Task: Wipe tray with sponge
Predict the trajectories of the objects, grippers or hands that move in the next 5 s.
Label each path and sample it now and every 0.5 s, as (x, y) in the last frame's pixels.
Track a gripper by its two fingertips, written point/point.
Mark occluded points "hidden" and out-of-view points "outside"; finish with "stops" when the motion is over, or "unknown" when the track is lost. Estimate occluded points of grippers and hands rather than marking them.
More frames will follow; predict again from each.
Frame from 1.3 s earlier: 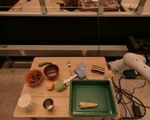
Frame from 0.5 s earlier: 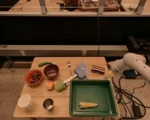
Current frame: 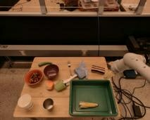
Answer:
robot's right gripper: (105, 76)/(109, 64) (105, 76)/(109, 64) (105, 76)/(109, 64) (105, 76)/(109, 64) (96, 75)/(98, 61) (81, 73)/(84, 60) (78, 72)/(81, 60) (77, 73)/(82, 62) (77, 75)/(82, 64) (78, 73)/(80, 67) (78, 72)/(80, 67)

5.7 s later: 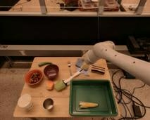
blue sponge: (82, 64) (89, 69) (92, 73) (92, 74) (92, 88) (91, 100) (92, 98) (94, 96) (96, 94) (94, 93) (89, 95)
robot's right gripper: (81, 66)/(82, 59) (88, 70)/(88, 62) (91, 75)/(90, 68) (92, 76)/(90, 69) (91, 89)/(90, 82) (90, 102)/(88, 94) (88, 98)/(87, 91) (90, 97)/(89, 90) (96, 95)/(94, 89) (91, 93)/(90, 86) (83, 95)/(81, 89)

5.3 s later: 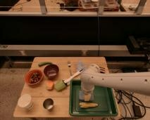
blue sponge: (86, 96) (94, 94) (96, 91) (90, 90) (86, 95) (94, 97) (96, 93) (90, 88) (93, 91) (96, 94) (96, 95)
robot's right gripper: (84, 97)/(83, 90) (94, 97)/(92, 90) (96, 91)/(95, 84) (88, 91)/(87, 84) (84, 96)/(82, 89) (93, 99)/(91, 92) (95, 95)/(93, 88) (89, 90)/(88, 83) (83, 97)/(81, 90) (90, 98)/(88, 91) (97, 94)/(96, 87)

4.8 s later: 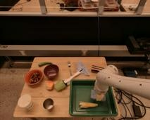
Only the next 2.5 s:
blue sponge: (98, 95) (92, 93) (86, 92) (88, 95) (98, 94) (101, 90)
robot's right gripper: (96, 97)/(95, 90) (94, 90)/(93, 84) (84, 93)/(83, 86) (85, 96)/(84, 89) (97, 96)/(96, 89) (99, 91)/(98, 85)

